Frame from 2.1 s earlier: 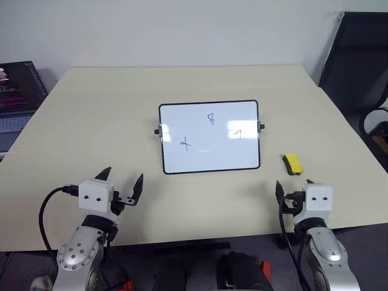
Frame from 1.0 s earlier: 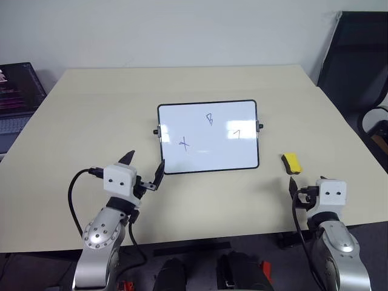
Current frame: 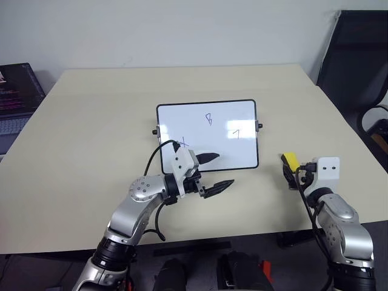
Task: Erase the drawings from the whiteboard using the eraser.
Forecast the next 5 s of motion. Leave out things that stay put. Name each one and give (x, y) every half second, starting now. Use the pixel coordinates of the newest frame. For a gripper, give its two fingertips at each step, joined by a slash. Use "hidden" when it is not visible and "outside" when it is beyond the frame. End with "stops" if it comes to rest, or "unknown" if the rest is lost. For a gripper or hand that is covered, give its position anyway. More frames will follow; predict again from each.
yellow and black eraser: (292, 164) (292, 164) (291, 163) (290, 162) (289, 159) (281, 144) (250, 124) (241, 129) (242, 133) (252, 132) (250, 129)
left gripper: (219, 155)/(235, 180) (224, 158)/(238, 184) (221, 158)/(235, 184) (219, 157)/(233, 182) (215, 154)/(231, 178) (199, 144)/(219, 161) (199, 143)/(219, 160) (197, 143)/(217, 159) (196, 143)/(216, 159) (196, 143)/(216, 160) (188, 140)/(209, 155)
right gripper: (283, 164)/(313, 163) (279, 157)/(308, 156) (280, 156)/(302, 155) (281, 155)/(295, 152) (279, 151)/(294, 148) (270, 136)/(286, 135) (240, 118)/(255, 116) (232, 125)/(246, 122) (233, 130)/(246, 127) (243, 129)/(257, 125) (240, 124)/(255, 121)

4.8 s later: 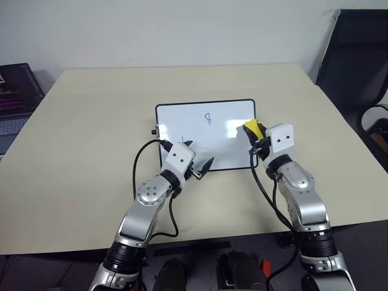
yellow and black eraser: (253, 130) (246, 126) (228, 114) (216, 110) (217, 115) (212, 116) (212, 121) (210, 119) (209, 117) (212, 118) (224, 126)
left gripper: (193, 141)/(214, 157) (180, 137)/(202, 151) (175, 134)/(198, 147) stops
right gripper: (243, 126)/(258, 123) (236, 121)/(251, 119) (217, 111)/(232, 107) (206, 107)/(220, 103) (207, 113)/(221, 108) (202, 115)/(215, 109) (203, 121)/(216, 115) (202, 119)/(214, 113) (200, 117)/(213, 111) (204, 118)/(216, 112) (216, 125)/(229, 120)

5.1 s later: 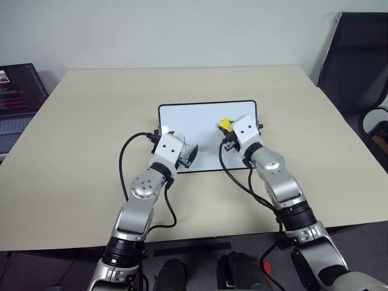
yellow and black eraser: (227, 127) (229, 130) (230, 133) (218, 136) (190, 136) (189, 140) (199, 148) (193, 147) (184, 146) (190, 148) (200, 149)
left gripper: (174, 132)/(198, 145) (172, 136)/(196, 149) (166, 152)/(190, 165) (158, 151)/(183, 163) (155, 148)/(180, 160) (155, 147)/(181, 159) (156, 146)/(181, 158) (154, 149)/(180, 161) (150, 154)/(176, 165) stops
right gripper: (218, 127)/(231, 121) (218, 127)/(232, 122) (219, 130)/(233, 126) (207, 134)/(220, 128) (179, 137)/(190, 128) (180, 141)/(190, 133) (190, 150)/(200, 141) (185, 150)/(194, 141) (175, 149)/(184, 140) (182, 151)/(191, 141) (191, 152)/(200, 142)

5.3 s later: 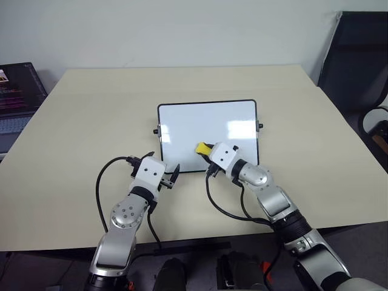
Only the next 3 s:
yellow and black eraser: (206, 150) (229, 136) (275, 141) (286, 148) (288, 154) (289, 158) (289, 158)
left gripper: (154, 152)/(179, 164) (178, 142)/(201, 157) (212, 147)/(230, 169) (218, 153)/(233, 177) (217, 159)/(231, 182) (204, 157)/(220, 177) (172, 145)/(195, 158)
right gripper: (197, 152)/(206, 143) (219, 137)/(231, 129) (265, 140)/(279, 134) (275, 145)/(294, 141) (275, 149)/(299, 146) (278, 150)/(306, 147) (285, 147)/(315, 145)

